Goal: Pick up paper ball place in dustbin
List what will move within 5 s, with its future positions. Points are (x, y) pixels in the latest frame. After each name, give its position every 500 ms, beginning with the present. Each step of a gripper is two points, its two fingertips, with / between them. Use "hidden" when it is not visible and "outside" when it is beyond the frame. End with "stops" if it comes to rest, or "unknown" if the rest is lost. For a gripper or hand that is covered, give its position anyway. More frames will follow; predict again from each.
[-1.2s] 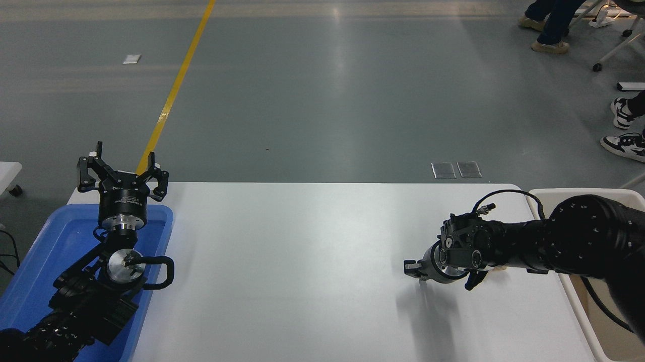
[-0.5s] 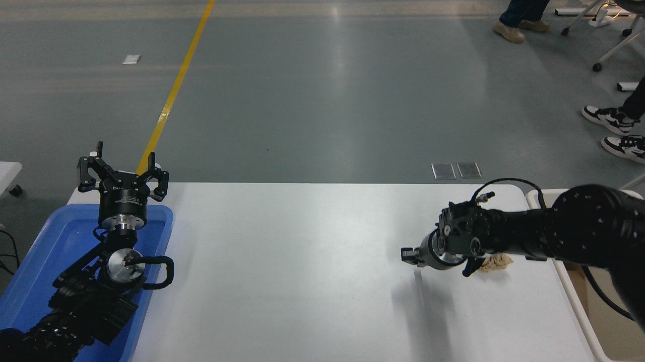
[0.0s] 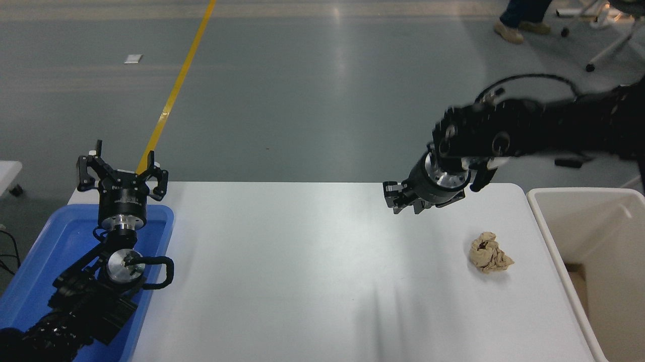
crumpled brown paper ball: (490, 253) (490, 253) (490, 253) (490, 253) (490, 253) (490, 253) (490, 253) (491, 244) (499, 220) (512, 184) (522, 177)
robot's right gripper: (389, 200)/(434, 201) (415, 147)/(471, 147) (466, 157)/(523, 151) (515, 171)/(567, 168) (504, 210)/(549, 213) (479, 231)/(520, 238) (470, 244)/(507, 252) (487, 249)/(487, 249) (508, 215)/(508, 215) (512, 174)/(512, 174) (523, 167)/(523, 167)

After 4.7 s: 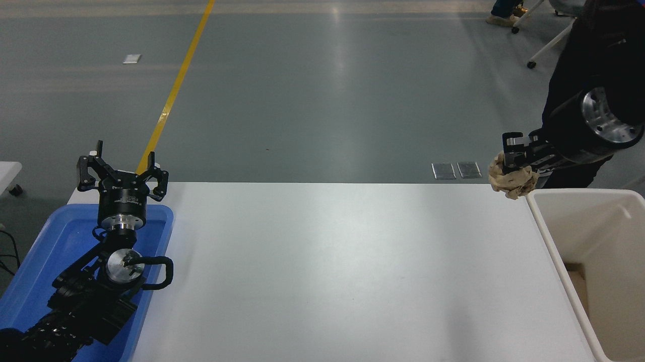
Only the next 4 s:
crumpled brown paper ball: (513, 176) (527, 178) (624, 182) hidden hidden (609, 274) hidden hidden hidden
robot's right gripper: (514, 168)/(514, 168) (529, 169)/(529, 169) (633, 170)/(633, 170) outside outside (598, 260)/outside (601, 233)/outside (555, 190)/(607, 196) (444, 191)/(495, 191)

